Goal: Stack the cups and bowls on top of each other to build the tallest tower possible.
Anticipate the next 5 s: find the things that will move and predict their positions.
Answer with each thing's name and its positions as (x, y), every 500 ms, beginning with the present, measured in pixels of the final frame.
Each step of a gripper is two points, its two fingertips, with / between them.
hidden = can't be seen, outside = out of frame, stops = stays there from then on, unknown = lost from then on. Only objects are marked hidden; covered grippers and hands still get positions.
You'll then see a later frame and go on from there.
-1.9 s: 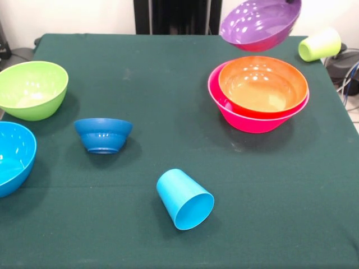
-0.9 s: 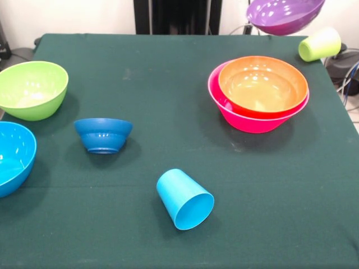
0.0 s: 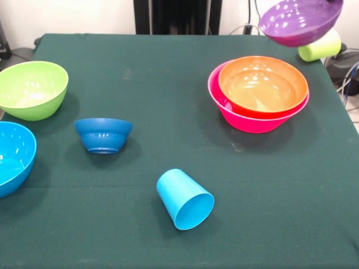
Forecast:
purple bowl: (302, 19) (290, 30) (277, 31) (268, 36) (265, 41) (269, 44) (271, 45) (280, 56) (290, 58) (298, 59) (296, 65)
gripper: (336, 4)/(336, 4) (326, 15)/(326, 15) (315, 19)/(315, 19) (307, 29)/(307, 29) (305, 39)/(305, 39) (310, 45)/(310, 45) (312, 43)/(312, 43) (320, 43)/(320, 43) (334, 44)/(334, 44) (345, 43)/(345, 43) (350, 50)/(350, 50)

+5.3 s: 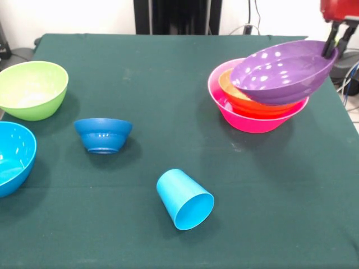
purple bowl: (284, 72) (257, 77) (256, 68) (278, 52) (278, 55) (274, 59) (275, 60) (275, 63) (275, 64) (271, 64) (267, 75)
gripper: (335, 58)/(335, 58) (303, 68)/(303, 68) (302, 56)/(302, 56) (328, 35)/(328, 35) (322, 42)/(322, 42) (318, 47)/(318, 47) (319, 45)/(319, 45) (321, 50)/(321, 50) (320, 51)/(320, 51) (316, 51)/(316, 51) (301, 59)/(301, 59)

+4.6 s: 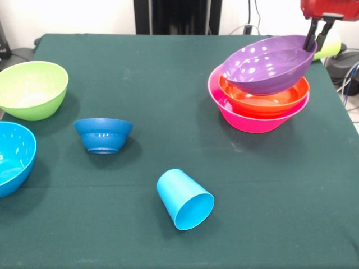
purple bowl: (269, 65) (266, 78) (265, 84) stops
gripper: (314, 52)/(314, 52) (302, 60)/(296, 59) (309, 61)/(287, 59) (309, 61)/(287, 58) (314, 59)/(292, 57) (322, 53)/(301, 51) (329, 48)/(310, 47) (338, 48)/(320, 48) (342, 49)/(325, 50) (354, 44)/(338, 45) outside/(354, 29)

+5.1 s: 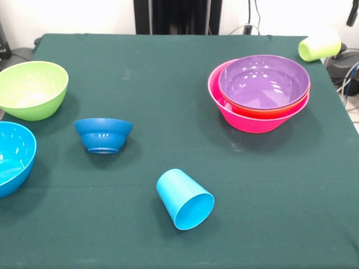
green cup: (320, 45) (320, 45) (320, 45) (320, 44) (321, 43) (328, 45) hidden hidden hidden hidden hidden
gripper: outside/(354, 28) outside outside/(352, 14) (355, 23)/(340, 25) (350, 28)/(334, 29) (349, 27)/(335, 29) (333, 28)/(319, 29) (332, 1)/(318, 0) (326, 5)/(310, 4) (303, 40)/(287, 38) (296, 52)/(280, 50)

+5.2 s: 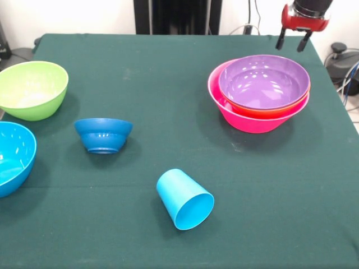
purple bowl: (264, 84) (264, 84) (264, 84) (264, 84) (264, 84) (264, 84) (264, 84) (260, 87) (253, 92) (250, 96) (248, 96)
orange bowl: (264, 90) (264, 90) (264, 90) (264, 90) (264, 90) (264, 90) (264, 90) (260, 92) (254, 97) (250, 101) (248, 102)
pink bowl: (258, 95) (258, 95) (258, 95) (258, 95) (258, 95) (258, 95) (258, 95) (257, 97) (253, 102) (250, 106) (249, 107)
gripper: (298, 52)/(282, 50) (299, 51)/(283, 50) (301, 53)/(284, 51) (308, 56)/(290, 54) (308, 57)/(291, 55) (313, 60)/(295, 58) (317, 61)/(299, 59) (310, 65)/(291, 62) (298, 66)/(278, 64) (296, 73)/(276, 71) (296, 74)/(276, 73)

